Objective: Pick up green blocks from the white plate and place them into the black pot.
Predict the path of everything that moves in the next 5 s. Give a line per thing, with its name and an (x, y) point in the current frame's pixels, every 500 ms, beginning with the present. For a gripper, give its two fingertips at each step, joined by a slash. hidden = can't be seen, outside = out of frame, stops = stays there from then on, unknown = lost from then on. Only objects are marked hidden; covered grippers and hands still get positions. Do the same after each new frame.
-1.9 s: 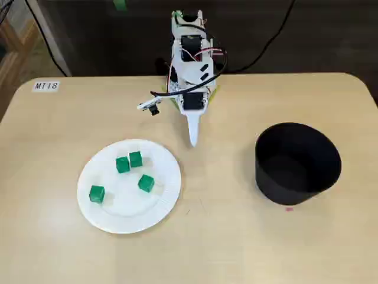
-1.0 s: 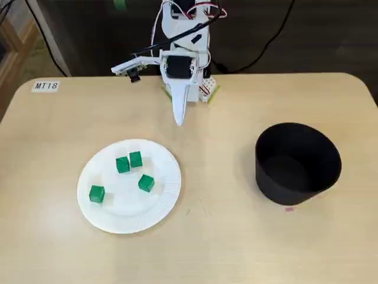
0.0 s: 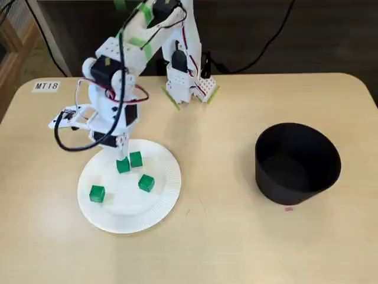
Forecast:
green block: (97, 194) (97, 194) (97, 194) (97, 194) (96, 193) (125, 190) (200, 173) (285, 154) (291, 167) stops
gripper: (119, 159)/(119, 159) (101, 174)/(89, 196) (98, 178)/(85, 204) (99, 183)/(88, 206) (97, 190)/(93, 198) (111, 188)/(107, 196) (322, 144)/(334, 146) (302, 148)/(313, 152) (290, 149)/(310, 159) (242, 133)/(242, 134) (172, 144)/(172, 144)

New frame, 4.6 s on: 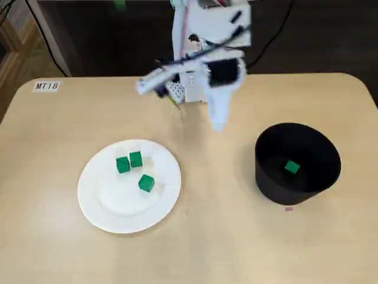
green block: (146, 183) (146, 183) (146, 183) (146, 183) (146, 184) (146, 187) (162, 182) (238, 149) (314, 116) (310, 137) (306, 150)
gripper: (214, 127)/(214, 127) (167, 148)/(167, 148) (163, 157)/(153, 175) (156, 168)/(142, 192) (150, 171)/(136, 195) (145, 181)/(140, 188) (157, 180)/(155, 183) (278, 126)/(286, 125) (312, 122)/(323, 123) (306, 138)/(317, 142) (300, 145)/(317, 151)

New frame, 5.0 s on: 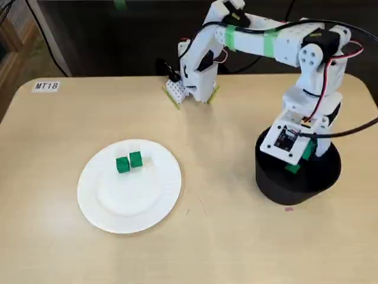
green block: (306, 150) (304, 164) (303, 177) (302, 186) stops
green block: (136, 159) (136, 159) (136, 159) (136, 159) (136, 159) (135, 160) (135, 162) (134, 165) (194, 153) (269, 139) (313, 136)
gripper: (300, 145)/(317, 151) (296, 148)/(307, 152) (183, 147)/(183, 147) (141, 136)/(141, 136) (134, 131)/(134, 131) (138, 138)/(137, 155) (135, 143)/(133, 164) (133, 161)/(132, 168) (133, 165)/(128, 167) (309, 118)/(319, 113) (310, 136)/(322, 138)

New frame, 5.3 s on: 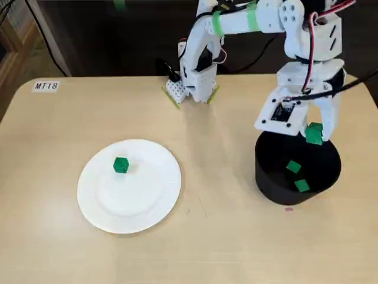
green block: (294, 167) (294, 167) (284, 162) (280, 160) stops
green block: (314, 134) (305, 164) (292, 172) (286, 175) stops
green block: (121, 165) (121, 165) (121, 165) (121, 165) (121, 165) (121, 165) (121, 165) (121, 167) (138, 169) (220, 154) (302, 138)
gripper: (311, 134)/(323, 136) (304, 142)/(339, 151) (254, 159)/(254, 159) (133, 153)/(133, 153) (123, 140)/(123, 140) (126, 144)/(118, 162) (124, 152)/(116, 173) (122, 162)/(119, 168) (123, 179)/(120, 185) (267, 140)/(275, 138) (313, 138)/(326, 140)

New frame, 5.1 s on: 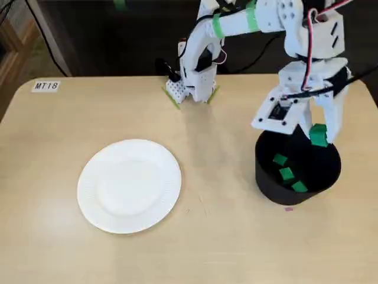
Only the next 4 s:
green block: (286, 175) (284, 174) (281, 174) stops
green block: (318, 135) (309, 145) (301, 156) (294, 164) stops
gripper: (316, 136)/(328, 138) (301, 135)/(312, 138) (296, 138)/(332, 149) (289, 142)/(291, 142) (233, 134)/(233, 134) (204, 144)/(204, 144) (199, 148)/(199, 148) stops

